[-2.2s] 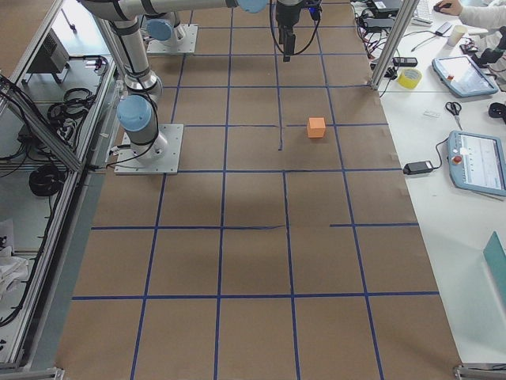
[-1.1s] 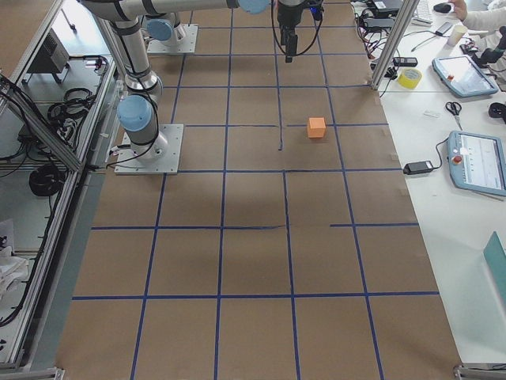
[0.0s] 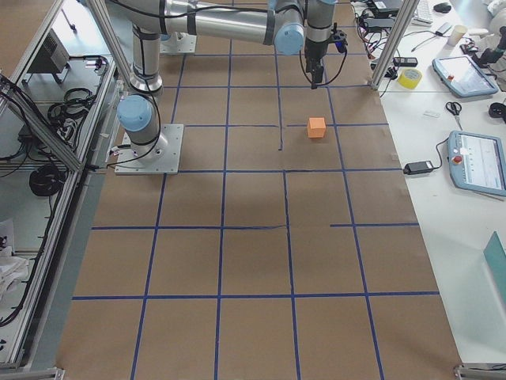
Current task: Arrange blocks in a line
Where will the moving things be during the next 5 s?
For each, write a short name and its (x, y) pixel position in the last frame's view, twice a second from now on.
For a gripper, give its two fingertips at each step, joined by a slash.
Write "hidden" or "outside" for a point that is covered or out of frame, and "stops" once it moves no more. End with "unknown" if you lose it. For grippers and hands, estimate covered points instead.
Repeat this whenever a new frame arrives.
orange block: (316, 127) (316, 127) (316, 127) (316, 127) (316, 127) (318, 121) (320, 108) (316, 91) (310, 79) (302, 75) (299, 75)
robot's right gripper: (309, 74)/(314, 89) (321, 98)/(326, 113) (323, 113)/(328, 127) (320, 118)/(325, 132) (316, 122)/(320, 134) (318, 121)/(321, 129) (320, 104)/(323, 112) (319, 87)/(320, 94) (310, 75)/(311, 82) (303, 71)/(304, 78) (299, 74)/(300, 80)

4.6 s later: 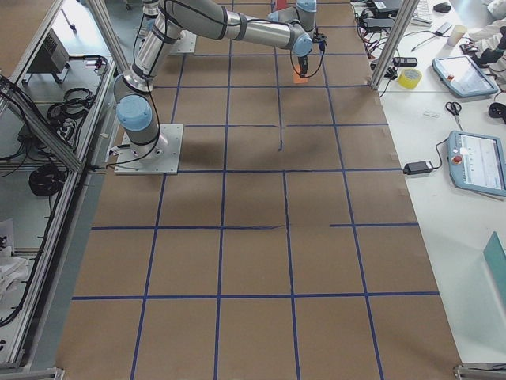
robot's left gripper: outside outside outside outside (291, 25)/(294, 34) (299, 54)/(302, 64) (299, 67)/(302, 78) (297, 73)/(300, 84) (298, 72)/(300, 78) (306, 45)/(310, 50) (303, 16)/(306, 21)
robot's right gripper: (302, 71)/(303, 78) (298, 74)/(299, 81) (299, 68)/(302, 80) (310, 66)/(311, 79) (313, 73)/(316, 88) (304, 65)/(310, 79) (294, 56)/(300, 71) (292, 55)/(298, 69) stops

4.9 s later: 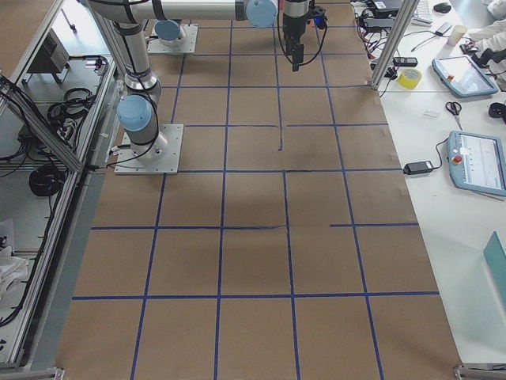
robot's left gripper: (304, 20)/(308, 25) (297, 3)/(300, 7) outside outside outside outside (295, 2)/(297, 6) (294, 4)/(296, 8) outside outside outside

